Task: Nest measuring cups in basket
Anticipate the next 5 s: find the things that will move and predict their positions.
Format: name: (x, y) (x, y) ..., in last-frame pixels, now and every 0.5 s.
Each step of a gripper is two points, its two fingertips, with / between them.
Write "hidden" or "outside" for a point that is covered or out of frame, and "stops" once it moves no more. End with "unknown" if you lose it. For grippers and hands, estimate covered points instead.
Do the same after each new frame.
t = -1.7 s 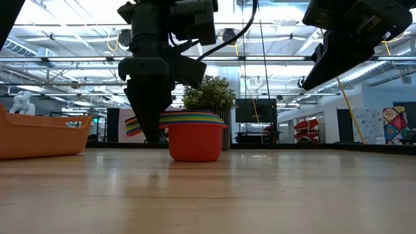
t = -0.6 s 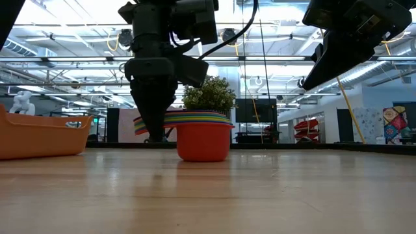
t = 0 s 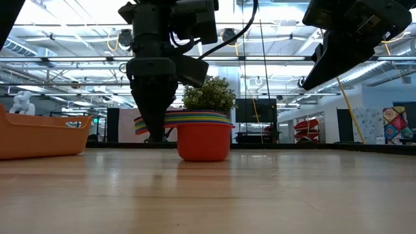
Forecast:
stack of colorful measuring cups: (194, 133) (195, 126) (192, 119) (187, 117) (181, 124) (174, 131) (173, 133) (180, 133) (180, 134) (179, 131) (178, 125)
robot's left gripper: (160, 143)/(159, 143) (160, 142)/(160, 142) (159, 115)/(160, 114) (159, 113)/(160, 112) (151, 127)/(151, 127) (143, 134)/(144, 135) (143, 134)/(144, 135) (152, 134)/(154, 134) (152, 134)/(154, 134) (151, 142)/(153, 143) (147, 143)/(148, 144)
robot's right gripper: (306, 87)/(306, 87) (306, 87)/(306, 87) (309, 101)/(309, 101) (313, 108)/(313, 108) stops

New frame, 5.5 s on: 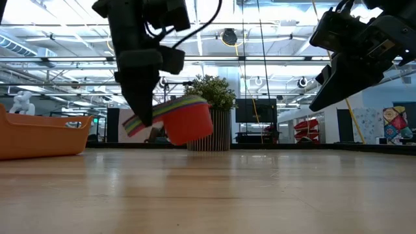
stack of colorful measuring cups: (177, 120) (164, 115) (149, 107) (125, 83) (95, 68) (60, 67) (25, 88) (20, 94) (23, 96) (27, 97) (34, 105)
orange plastic basket: (38, 135) (38, 135) (38, 135) (38, 135) (38, 135) (38, 135) (38, 135) (40, 135) (43, 135) (46, 135) (47, 135)
robot's left gripper: (148, 129)/(149, 129) (135, 117)/(136, 117) (123, 118)/(124, 118) (112, 98)/(115, 96) (63, 73)/(67, 72) (25, 64)/(30, 64) outside outside outside outside (11, 98)/(21, 99)
robot's right gripper: (313, 108)/(313, 108) (313, 107)/(313, 107) (312, 107)/(312, 107) (301, 110)/(301, 110) (294, 105)/(294, 105) (295, 106)/(295, 106) (293, 106)/(293, 106) (292, 107)/(292, 107) (291, 105)/(291, 105) (289, 105)/(289, 105) (286, 101)/(286, 101)

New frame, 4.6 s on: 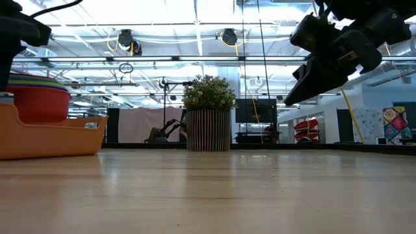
stack of colorful measuring cups: (27, 97) (35, 107) (43, 118) (40, 123) (37, 128) (35, 132) (35, 132) (35, 132) (35, 132) (34, 132) (29, 132)
robot's left gripper: outside (16, 101)/(26, 102) (10, 113)/(18, 116) (7, 117)/(15, 121) outside/(8, 130) outside/(9, 130) (21, 97)/(35, 101) (77, 98)/(86, 98) (88, 127)/(88, 127) (96, 137)/(96, 137) (79, 150)/(80, 150)

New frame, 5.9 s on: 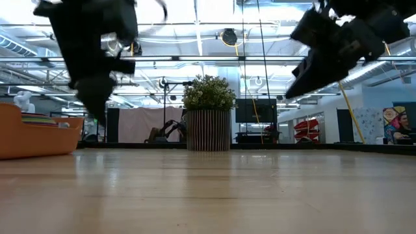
robot's left gripper: (101, 134)/(101, 134) (142, 65)/(142, 65) (123, 79)/(123, 79) (123, 93)/(123, 93) (105, 91)/(105, 91) (94, 86)/(94, 86) (94, 85)/(93, 85) (90, 85)/(90, 85) stops
robot's right gripper: (288, 98)/(288, 98) (286, 25)/(286, 25) (294, 62)/(294, 62) (289, 70)/(289, 70) (303, 54)/(303, 54) (318, 58)/(318, 58) (323, 63)/(323, 63) (326, 48)/(326, 48) (328, 44)/(328, 44) (329, 38)/(329, 38) (329, 38)/(329, 38)

